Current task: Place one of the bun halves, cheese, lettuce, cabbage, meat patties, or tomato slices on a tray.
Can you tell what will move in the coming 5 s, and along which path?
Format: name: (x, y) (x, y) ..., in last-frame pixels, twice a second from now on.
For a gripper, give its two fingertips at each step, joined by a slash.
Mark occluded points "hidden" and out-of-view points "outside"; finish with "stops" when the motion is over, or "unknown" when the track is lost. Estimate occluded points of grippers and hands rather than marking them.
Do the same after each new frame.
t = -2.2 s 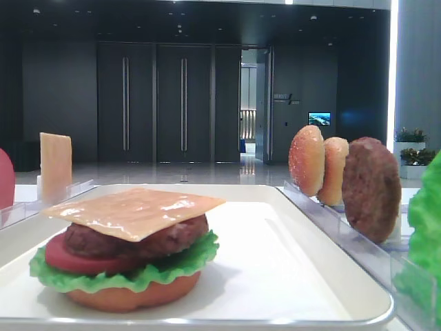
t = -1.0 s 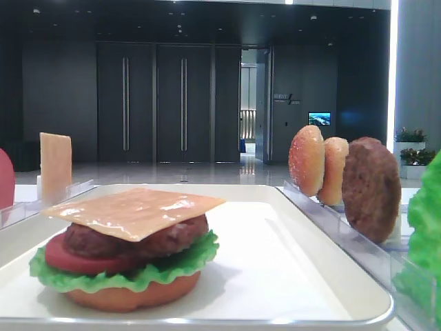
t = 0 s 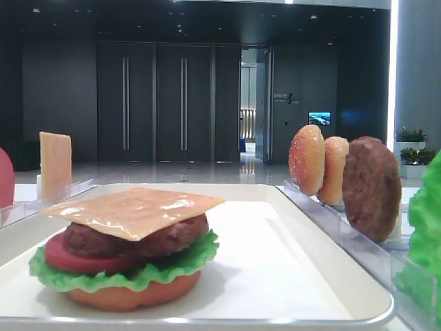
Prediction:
robot's right gripper: outside (437, 39)/outside (419, 42)/outside (324, 61)/(359, 68) (303, 84)/(338, 90) (287, 91)/(321, 98) (282, 119)/(316, 125) (282, 122)/(315, 128) (276, 121)/(310, 128) (276, 137)/(307, 143) (289, 144)/(308, 147)

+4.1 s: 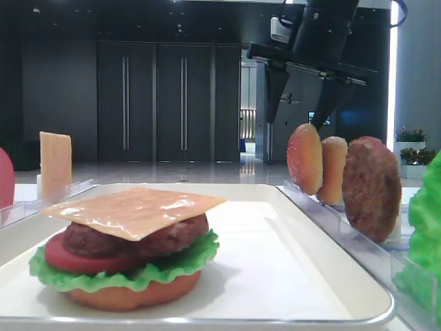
sesame top bun half: (305, 159) (305, 159) (305, 159) (305, 152) (306, 123) (297, 87) (268, 42) (214, 12) (145, 3) (99, 11) (59, 34)
robot's right gripper: (275, 124)/(307, 131) (277, 142)/(307, 147) (291, 144)/(307, 146) (293, 145)/(308, 147) (288, 96)/(303, 99) (288, 86)/(303, 90) (250, 11)/(266, 19) outside outside outside outside/(71, 9)

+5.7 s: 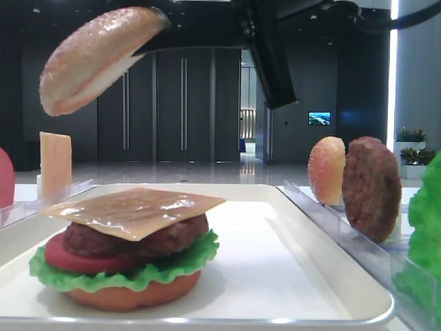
sesame top bun half: (101, 59) (122, 90) (119, 97) (109, 116) (100, 143) (109, 154) (109, 154) (109, 154) (109, 154) (114, 158) (124, 168)
robot's right gripper: (111, 12)/(125, 44) (130, 48)/(145, 75) (115, 50)/(131, 78) (113, 77)/(130, 103) (106, 94)/(124, 121) (115, 109)/(133, 134) (115, 110)/(133, 135) (115, 110)/(133, 135) (113, 107)/(135, 138) (111, 103)/(140, 145) (113, 112)/(150, 159)

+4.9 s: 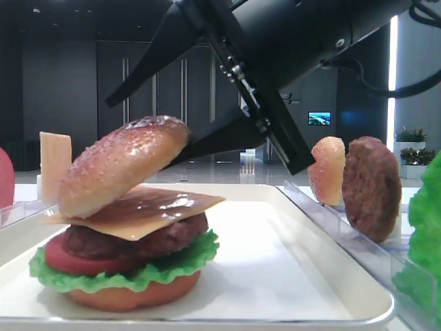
sesame top bun half: (122, 166) (134, 180) (135, 183) (138, 191) stops
robot's right gripper: (113, 110)/(149, 158) (126, 131)/(170, 181) (139, 132)/(185, 179) (152, 96)/(197, 142) (169, 113)/(218, 155) (215, 21)/(267, 62) outside/(411, 2) outside outside outside outside

